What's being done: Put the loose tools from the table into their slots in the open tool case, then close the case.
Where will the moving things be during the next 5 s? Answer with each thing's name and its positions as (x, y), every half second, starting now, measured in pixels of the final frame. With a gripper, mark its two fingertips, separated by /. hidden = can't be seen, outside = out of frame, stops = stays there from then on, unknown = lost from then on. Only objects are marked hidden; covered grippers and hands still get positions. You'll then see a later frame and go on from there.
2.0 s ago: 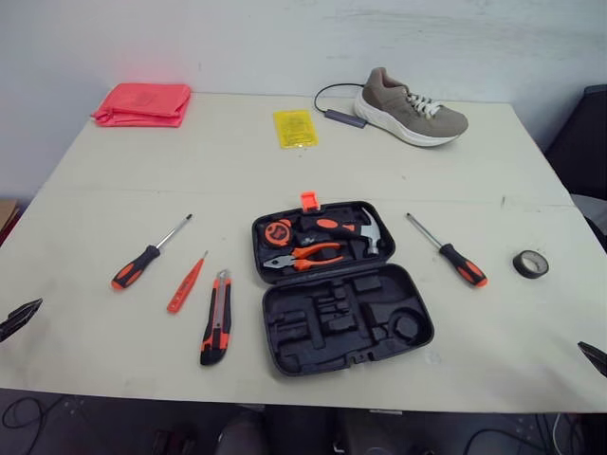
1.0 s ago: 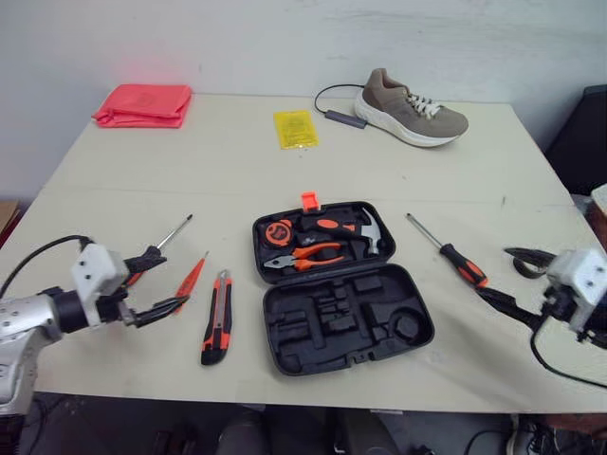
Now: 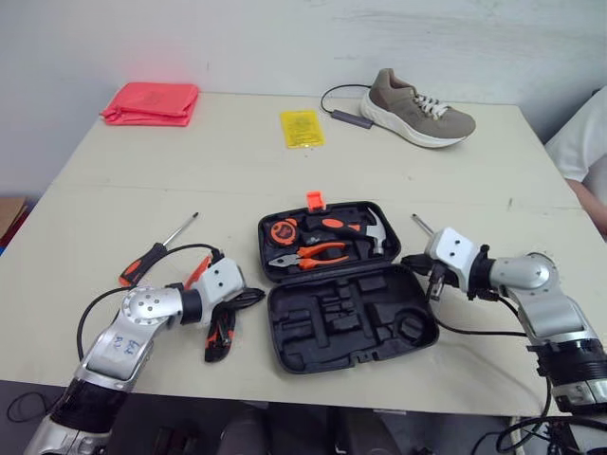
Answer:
black tool case: (340, 288) (349, 292) (348, 300) stops
black and orange Phillips screwdriver: (155, 252) (155, 252) (155, 252) (155, 252) (155, 252) (155, 252) (155, 252) (157, 250) (170, 237) (251, 252) (317, 290)
black and orange utility knife: (222, 317) (239, 314) stops
left gripper: (264, 291)/(266, 295) (280, 287)/(281, 291) (272, 280)/(272, 285) (227, 262)/(228, 267) (44, 294)/(55, 304) (20, 284)/(52, 304) (108, 248)/(141, 271) (138, 251)/(164, 270) (154, 241)/(169, 254) (233, 251)/(239, 268) (286, 287)/(291, 302)
right gripper: (400, 263)/(402, 259) (399, 273)/(400, 269) (409, 288)/(411, 283) (441, 288)/(444, 283) (554, 337)/(575, 318) (544, 317)/(579, 283) (419, 268)/(455, 226) (376, 296)/(401, 241) (386, 299)/(411, 245) (396, 309)/(418, 255) (398, 314)/(420, 261)

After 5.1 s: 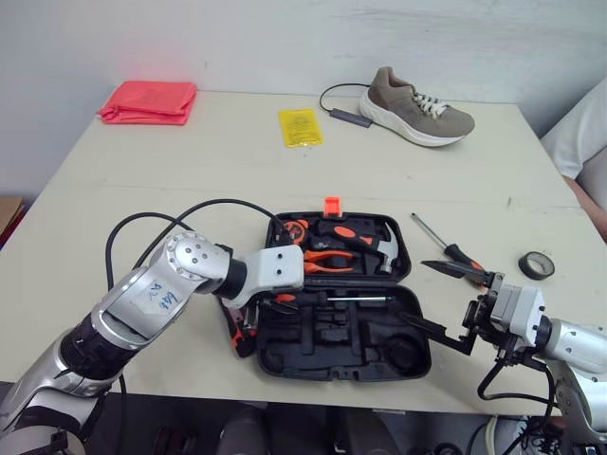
left gripper: (295, 295)/(300, 310) (299, 292)/(303, 306) (298, 292)/(302, 306) (301, 292)/(305, 307) (308, 286)/(312, 304) (329, 287)/(329, 294) (335, 288)/(334, 293) (336, 282)/(336, 288) (337, 275)/(338, 281) (269, 259)/(277, 276) (116, 254)/(146, 282)
right gripper: (398, 315)/(420, 262) (403, 322)/(424, 270) (404, 328)/(426, 274) (404, 328)/(425, 275) (402, 332)/(424, 278) (403, 333)/(425, 281) (405, 333)/(426, 280) (411, 331)/(435, 280) (419, 329)/(445, 281) (469, 335)/(505, 295) (569, 363)/(605, 343)

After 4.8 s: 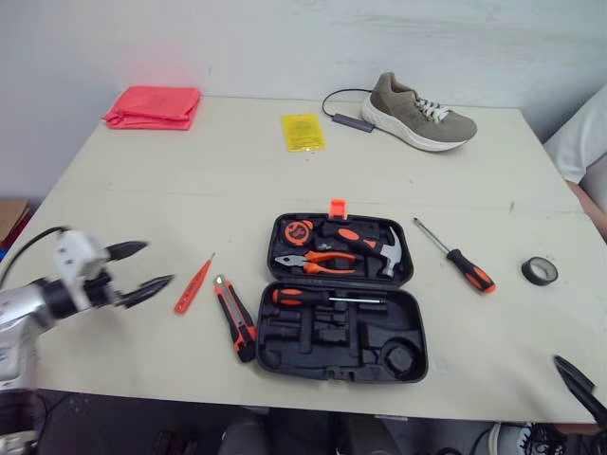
black and orange flathead screwdriver: (452, 253) (452, 253) (452, 253) (452, 253) (452, 253) (453, 246) (399, 281) (357, 310) (355, 308) (356, 308) (360, 309)
left gripper: (148, 244)/(174, 277) (67, 269)/(105, 289) (168, 261)/(191, 295) (269, 252)/(276, 300) (287, 254)/(291, 305) (285, 259)/(287, 317) (277, 268)/(275, 329) (269, 279)/(267, 339) stops
right gripper: (554, 355)/(605, 332) (592, 373)/(605, 360) (534, 337)/(556, 320) (475, 300)/(505, 279) (459, 284)/(480, 268) (461, 273)/(477, 259) (424, 304)/(432, 283) (391, 327)/(393, 302) (386, 323)/(387, 301) (385, 321)/(386, 301) (391, 322)/(392, 302)

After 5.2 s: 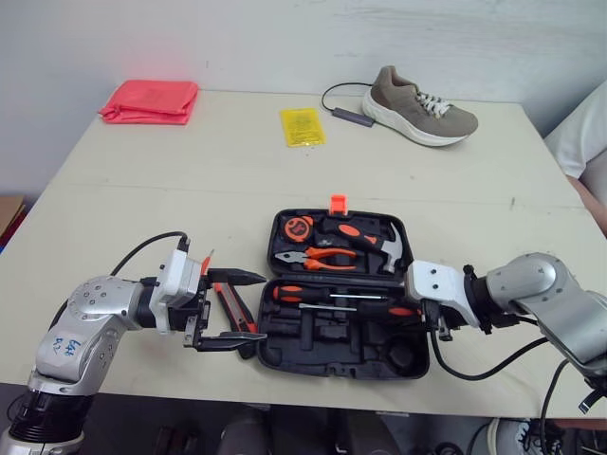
left gripper: (267, 280)/(267, 337) (266, 280)/(267, 336) (265, 279)/(265, 335) (266, 279)/(264, 335) (257, 289)/(254, 345) (238, 285)/(240, 338) (138, 265)/(158, 304) (55, 289)/(93, 311) (134, 281)/(172, 296) (171, 291)/(208, 299) (182, 290)/(208, 297)
right gripper: (394, 323)/(395, 302) (400, 331)/(402, 302) (386, 313)/(388, 288) (354, 312)/(355, 307) (350, 315)/(352, 310) (365, 316)/(369, 306) (464, 320)/(482, 288) (528, 341)/(563, 303) (439, 310)/(466, 260) (404, 315)/(427, 257) (400, 319)/(423, 260)

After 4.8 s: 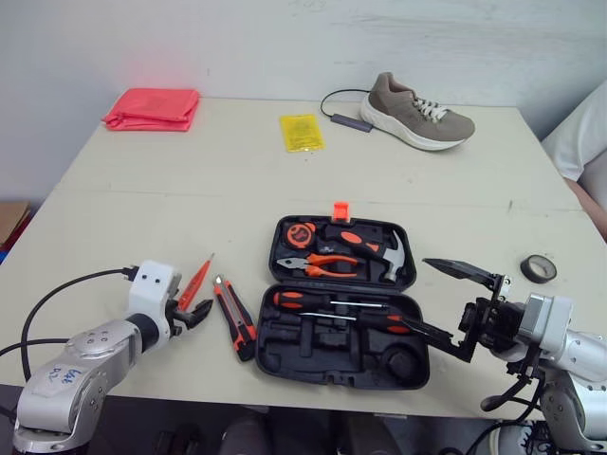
black tool case: (342, 303) (342, 303) (342, 303) (342, 303) (342, 303) (342, 303) (334, 304) (332, 305) stops
black and orange flathead screwdriver: (360, 319) (360, 319) (360, 319) (360, 319) (360, 319) (360, 319) (352, 320) stops
orange voltage tester pen: (191, 282) (199, 282) (254, 274) (302, 322) (306, 325) (304, 325) (295, 324) (295, 322) (292, 325) stops
left gripper: (177, 292)/(212, 300) (188, 286)/(202, 292) (239, 271)/(244, 287) (281, 310)/(284, 329) (289, 316)/(293, 334) (288, 317)/(292, 333) (278, 314)/(281, 330) (278, 313)/(281, 329) (267, 311)/(261, 333) (284, 306)/(280, 326) (298, 314)/(297, 322)
right gripper: (399, 318)/(422, 260) (400, 319)/(424, 262) (423, 330)/(441, 274) (432, 342)/(447, 285) (426, 339)/(443, 283) (426, 341)/(443, 286) (427, 343)/(444, 287) (422, 342)/(440, 286) (421, 344)/(439, 289) (423, 348)/(440, 293) (424, 347)/(442, 294)

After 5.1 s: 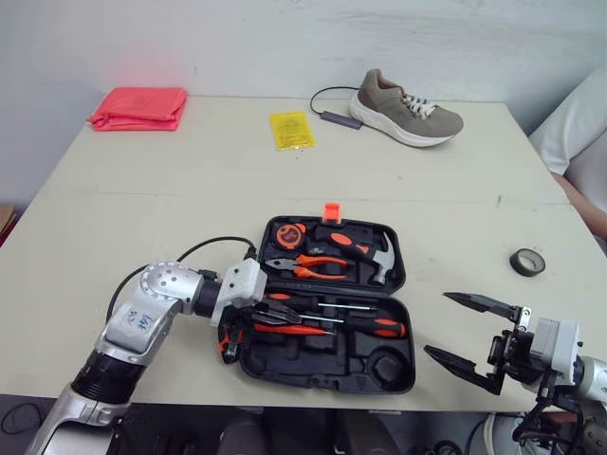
black and orange utility knife: (228, 319) (228, 319) (228, 319) (228, 319) (228, 319) (228, 319) (228, 319) (227, 317) (225, 311) (223, 305) (226, 303)
left gripper: (301, 317)/(300, 321) (295, 322)/(293, 327) (294, 328)/(292, 333) (202, 306)/(215, 322) (110, 284)/(138, 311) (122, 299)/(154, 330) (161, 324)/(193, 356) (186, 335)/(220, 367) (192, 327)/(227, 354) (198, 318)/(233, 342) (216, 308)/(250, 333)
right gripper: (424, 347)/(443, 294) (424, 347)/(443, 294) (423, 355)/(440, 300) (479, 364)/(502, 314) (534, 373)/(564, 328) (512, 361)/(540, 314) (471, 343)/(494, 293) (445, 331)/(466, 279) (442, 328)/(463, 276) (439, 325)/(461, 273) (441, 333)/(462, 282)

